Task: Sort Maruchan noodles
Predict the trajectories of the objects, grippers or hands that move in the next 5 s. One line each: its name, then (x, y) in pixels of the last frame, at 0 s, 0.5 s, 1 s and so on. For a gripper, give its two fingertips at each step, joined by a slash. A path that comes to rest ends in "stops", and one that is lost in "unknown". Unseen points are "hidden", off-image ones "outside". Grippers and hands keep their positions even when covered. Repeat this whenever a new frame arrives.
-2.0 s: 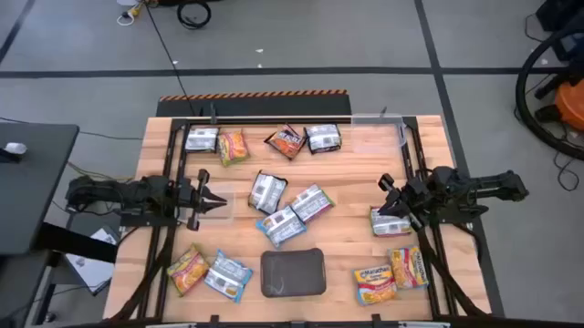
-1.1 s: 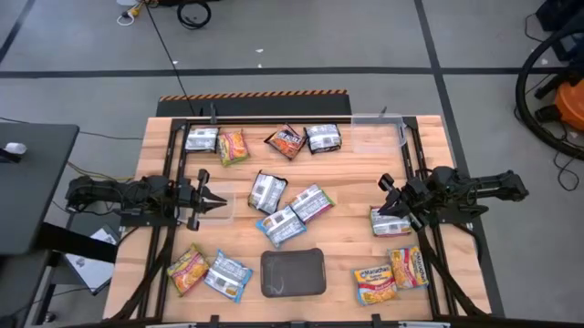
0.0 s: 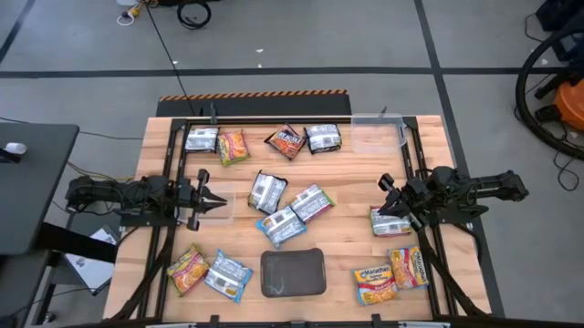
pink and green noodle packet: (390, 220) (390, 220) (390, 220) (390, 220) (390, 220) (390, 220) (388, 218) (383, 213) (371, 183) (362, 132) (363, 124)
robot's left gripper: (227, 201)/(226, 204) (227, 200)/(226, 203) (227, 200)/(226, 203) (227, 200)/(226, 203) (227, 200)/(226, 203) (223, 196)/(222, 198) (223, 197)/(222, 199) (223, 197)/(222, 199) (223, 194)/(222, 196) (218, 182)/(217, 184) (218, 177)/(218, 179)
robot's right gripper: (379, 213)/(378, 211) (379, 213)/(378, 211) (386, 181)/(385, 179) (372, 153)/(372, 153) (357, 186)/(358, 185) (367, 222)/(378, 217) (370, 226)/(381, 221) (379, 222)/(381, 222) (368, 177)/(368, 177) (369, 120)/(369, 120) (365, 118)/(365, 118)

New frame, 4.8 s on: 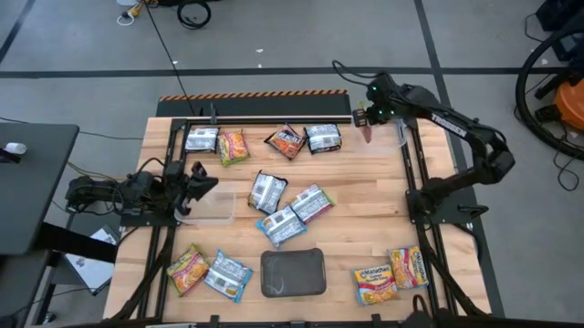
pink and green noodle packet: (311, 203) (311, 203) (311, 203) (311, 203) (311, 203) (310, 202) (308, 202) (307, 201) (335, 171) (371, 135) (370, 128)
robot's left gripper: (218, 179)/(218, 181) (218, 175)/(218, 177) (218, 174)/(218, 176) (218, 174)/(218, 176) (214, 172)/(214, 173) (214, 172)/(214, 174) (215, 173)/(214, 175) (215, 173)/(214, 175) (215, 175)/(214, 176) (209, 173)/(207, 175) (208, 174)/(207, 175)
robot's right gripper: (367, 119)/(368, 119) (360, 121)/(360, 121) (357, 122)/(360, 121) (350, 123)/(354, 122) (324, 191)/(330, 187) (319, 198)/(328, 194) (315, 205)/(321, 203) (315, 197)/(315, 197) (353, 142)/(353, 142) (388, 122)/(388, 122) (373, 123)/(373, 123)

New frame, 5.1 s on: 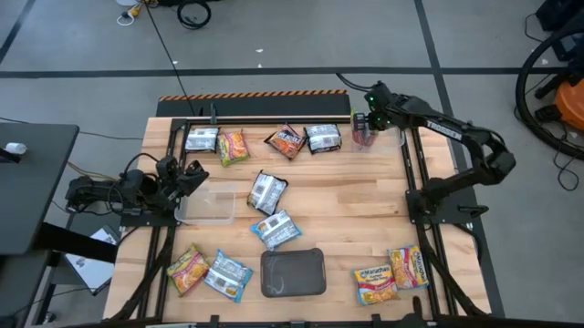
robot's left gripper: (208, 174)/(207, 175) (210, 174)/(209, 175) (217, 177)/(216, 178) (224, 179)/(224, 180) (227, 170)/(229, 172) (233, 157)/(240, 162) (229, 154)/(236, 158) (239, 153)/(239, 154) (252, 154)/(252, 154) (236, 153)/(243, 159) (232, 154)/(241, 159)
robot's right gripper: (370, 124)/(370, 124) (363, 122)/(366, 122) (345, 143)/(348, 141) (301, 174)/(304, 172) (291, 167)/(293, 164) (297, 166)/(299, 163) (300, 172)/(302, 169) (303, 172)/(305, 169) (306, 170)/(307, 164) (309, 172)/(312, 162) (309, 172)/(312, 162)

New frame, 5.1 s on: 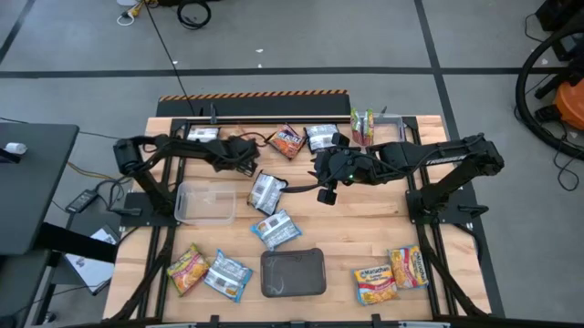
pink and green noodle packet: (233, 146) (255, 149) (282, 155) (288, 160) (290, 166) (289, 170) (295, 176) (325, 163) (376, 122) (388, 123) (383, 128)
robot's left gripper: (232, 157)/(241, 162) (247, 161)/(247, 161) (275, 172)/(275, 172) (288, 181)/(288, 181) (288, 185)/(288, 186) (288, 186)/(288, 187) (283, 165)/(285, 169) (258, 132)/(260, 138) (259, 156)/(259, 164) (252, 200)/(250, 209) (236, 229)/(232, 239)
robot's right gripper: (309, 172)/(312, 162) (309, 172)/(310, 161) (303, 178)/(303, 162) (301, 188)/(296, 171) (301, 185)/(298, 176) (301, 182)/(300, 179) (300, 181)/(300, 181) (328, 152)/(328, 152) (383, 114)/(383, 114) (398, 107)/(398, 107) (387, 118)/(387, 118)

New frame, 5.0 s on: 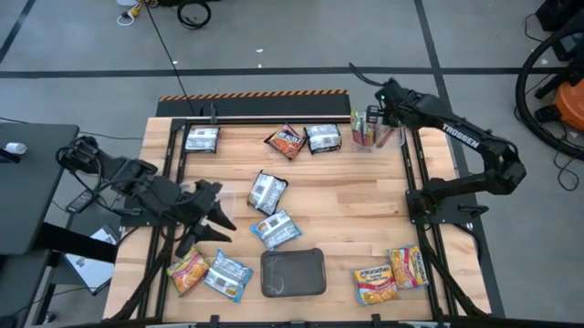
pink and green noodle packet: (188, 270) (188, 270) (188, 270) (188, 270) (188, 271) (188, 275) (188, 280) (187, 282) (185, 284) (186, 286) (193, 283)
robot's left gripper: (236, 229)/(232, 239) (222, 240)/(219, 250) (190, 260)/(188, 269) (162, 292)/(162, 303) (187, 264)/(181, 275) (206, 249)/(199, 258) (203, 253)/(196, 261) (197, 256)/(191, 264) (192, 260)/(187, 268) (192, 262)/(188, 270) (189, 271)/(189, 271)
robot's right gripper: (387, 118)/(387, 118) (376, 124)/(377, 124) (372, 117)/(376, 118) (340, 119)/(346, 116) (336, 127)/(341, 123) (332, 149)/(337, 142) (330, 156)/(336, 148) stops

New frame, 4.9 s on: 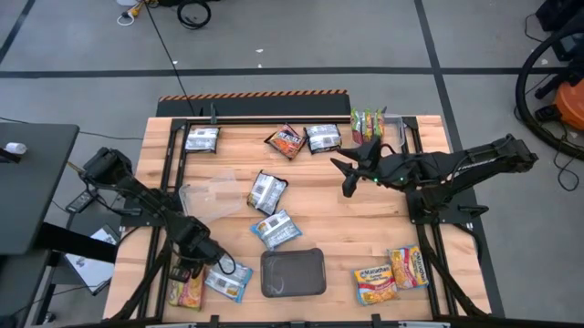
pink and green noodle packet: (187, 288) (217, 264) (228, 218) (264, 208) (276, 200) (272, 196) (272, 185) (320, 159) (369, 133) (386, 125) (384, 129)
robot's left gripper: (189, 268)/(189, 269) (206, 266)/(206, 266) (220, 217)/(220, 218) (264, 201)/(264, 201) (278, 198)/(278, 198) (278, 197)/(278, 197) (257, 178)/(254, 191) (203, 157)/(199, 170) (223, 166)/(219, 179) (233, 169)/(236, 179) (244, 158)/(249, 166)
robot's right gripper: (331, 159)/(337, 151) (310, 175)/(313, 164) (272, 210)/(272, 186) (271, 208)/(271, 186) (276, 203)/(279, 188) (276, 197)/(277, 193) (283, 182)/(284, 179) (380, 113)/(384, 112) (390, 111)/(393, 112) (388, 118)/(393, 119) (373, 108)/(384, 106)

